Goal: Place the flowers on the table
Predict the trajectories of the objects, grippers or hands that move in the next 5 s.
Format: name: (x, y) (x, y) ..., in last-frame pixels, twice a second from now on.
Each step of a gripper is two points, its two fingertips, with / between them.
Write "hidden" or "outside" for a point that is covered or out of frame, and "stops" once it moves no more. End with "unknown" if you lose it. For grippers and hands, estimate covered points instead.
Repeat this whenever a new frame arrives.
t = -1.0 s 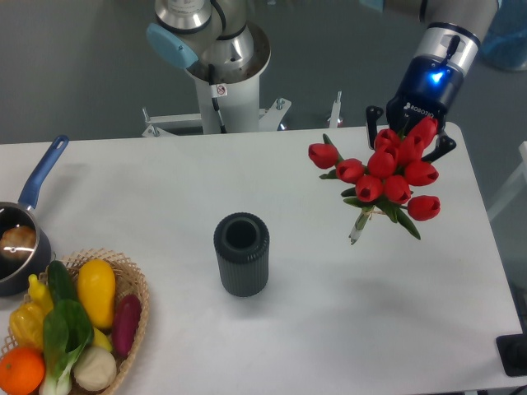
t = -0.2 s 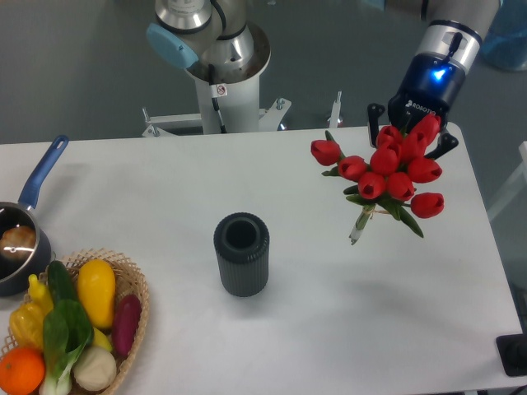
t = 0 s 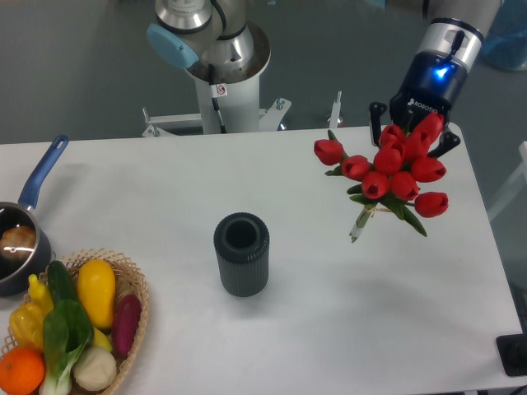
red tulip bouquet: (388, 172) (388, 180) (379, 189) (364, 194) (353, 192) (346, 197) (345, 209) (345, 223) (343, 235) (336, 240) (329, 245)
gripper: (394, 187)/(378, 180) (394, 189)/(379, 183) (387, 191)/(373, 186) (375, 187)/(362, 182) (366, 178)/(353, 173) (361, 179)/(348, 174) (356, 194)/(343, 189) (369, 206)/(356, 200) (362, 215)/(350, 209) (352, 221)/(339, 215) (351, 228)/(332, 217)

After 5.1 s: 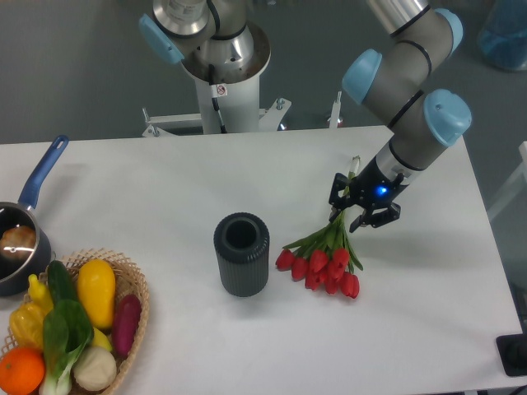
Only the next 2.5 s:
gripper: (353, 228)/(331, 217) (394, 220)/(351, 202) (425, 194)/(372, 179) (436, 184)/(380, 169) (447, 164)/(394, 149) (447, 164)/(394, 149)

